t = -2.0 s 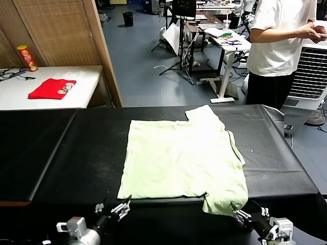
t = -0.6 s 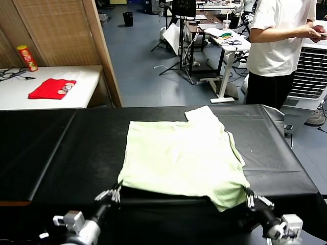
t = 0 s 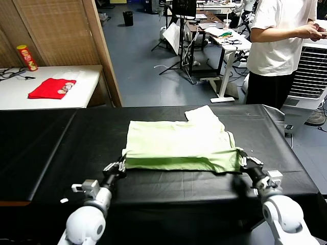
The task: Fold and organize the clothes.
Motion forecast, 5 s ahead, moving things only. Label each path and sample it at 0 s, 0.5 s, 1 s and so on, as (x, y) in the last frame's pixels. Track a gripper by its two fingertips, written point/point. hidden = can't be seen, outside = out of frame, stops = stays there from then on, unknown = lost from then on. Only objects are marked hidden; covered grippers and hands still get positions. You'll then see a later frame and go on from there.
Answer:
light green polo shirt: (182, 143) (182, 143) (182, 143) (182, 144) (180, 150) (176, 158) (175, 159) (175, 159) (175, 159) (175, 159) (175, 155)
robot's left gripper: (124, 154)/(125, 154) (115, 159)/(131, 159) (116, 167)/(132, 167) (124, 169)/(125, 169) (114, 180)/(116, 180) (103, 191)/(112, 191) (100, 161)/(120, 161) (108, 135)/(124, 134) (114, 134)/(129, 133) (118, 136)/(127, 135) (119, 130)/(120, 130)
robot's right gripper: (231, 147)/(229, 147) (240, 156)/(221, 160) (240, 167)/(228, 168) (235, 169)/(233, 170) (237, 180)/(235, 180) (243, 184)/(227, 187) (250, 138)/(230, 141) (226, 121)/(210, 123) (218, 119)/(203, 120) (208, 123)/(203, 123) (209, 114)/(208, 114)

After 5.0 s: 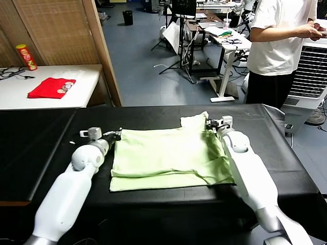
light green polo shirt: (175, 155) (174, 159) (175, 166) (175, 168) (175, 168) (175, 168) (172, 166) (171, 164) (171, 164) (167, 164) (144, 165)
robot's left gripper: (119, 130)/(120, 130) (115, 142)/(117, 142) (114, 159)/(116, 159) (113, 173)/(116, 174) (103, 161)/(122, 163) (107, 161)/(125, 161) (115, 158)/(117, 158) (110, 152)/(118, 153) (102, 164)/(120, 164) (112, 168)/(117, 167) (76, 161)/(79, 161)
robot's right gripper: (209, 114)/(208, 114) (221, 134)/(220, 134) (224, 149)/(223, 149) (224, 153)/(218, 155) (237, 133)/(219, 137) (221, 135)/(206, 137) (218, 136)/(216, 136) (220, 138)/(211, 138) (230, 140)/(212, 142) (229, 138)/(211, 141) (234, 138)/(214, 140)

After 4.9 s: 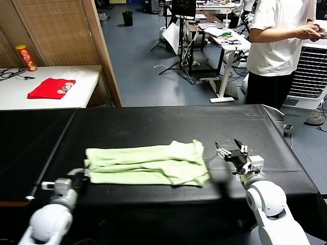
light green polo shirt: (149, 165) (126, 164) (133, 164) (141, 164) (147, 164) (147, 164) (147, 163) (136, 163) (92, 155) (66, 144) (109, 161)
robot's left gripper: (90, 163)/(92, 163) (78, 154)/(80, 154) (145, 156)/(148, 155) (158, 152)/(163, 152) (132, 150)/(151, 150) (108, 158)/(125, 156) (114, 165)/(125, 157) (114, 160)/(116, 159) (72, 150)/(74, 150) (56, 128)/(58, 128) (122, 154)/(127, 155)
robot's right gripper: (233, 138)/(214, 140) (232, 141)/(212, 143) (240, 148)/(220, 149) (228, 143)/(209, 146) (189, 141)/(172, 148) (181, 140)/(164, 148) (189, 132)/(171, 138) (195, 133)/(176, 138) (205, 139)/(185, 144) (206, 142)/(187, 147) (207, 145)/(188, 150)

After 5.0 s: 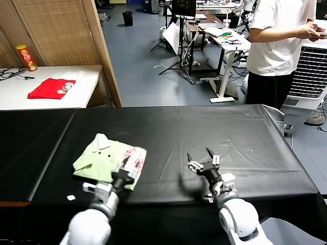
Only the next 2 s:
light green polo shirt: (109, 161) (109, 161) (117, 158) (125, 156) (133, 153)
robot's left gripper: (122, 154)/(127, 155) (127, 158)/(147, 164) (112, 159)/(134, 164) (95, 161)/(118, 164) (92, 161)/(114, 163)
robot's right gripper: (207, 145)/(188, 150) (174, 154)/(157, 156) (149, 154)/(137, 154) (147, 147)/(146, 147) (178, 130)/(169, 143)

